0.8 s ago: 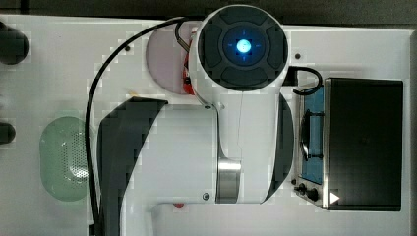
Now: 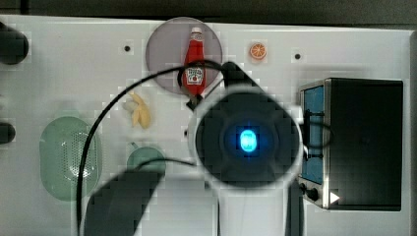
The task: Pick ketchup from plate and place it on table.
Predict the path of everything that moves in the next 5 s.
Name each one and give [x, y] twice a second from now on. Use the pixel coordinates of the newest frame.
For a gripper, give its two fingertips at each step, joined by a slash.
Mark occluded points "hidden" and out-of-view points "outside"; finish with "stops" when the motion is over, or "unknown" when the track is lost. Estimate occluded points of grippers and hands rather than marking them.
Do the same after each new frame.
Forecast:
red ketchup bottle: [194, 65] [194, 65] [194, 65] [194, 65] hidden hidden hidden hidden hidden [214, 79] [226, 133]
gripper: [240, 147]/[206, 113] [222, 113]/[195, 89] [210, 100]/[185, 84] [209, 86]/[182, 80] [209, 70]/[182, 68] [207, 67]/[182, 67] [206, 64]/[188, 64] [207, 68]/[188, 68] [216, 55]/[192, 53] [234, 97]/[207, 93] [238, 143]/[216, 137]

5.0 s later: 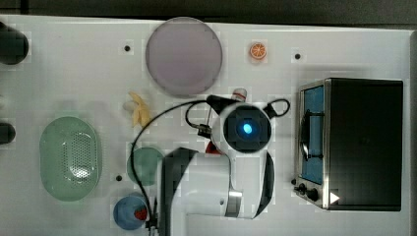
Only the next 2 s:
red ketchup bottle: [225, 132] [227, 145] [223, 150] stops
gripper: [238, 141]/[215, 135] [237, 153]/[217, 148] [235, 153]/[209, 146] [244, 139]/[215, 121] [250, 154]/[217, 120]

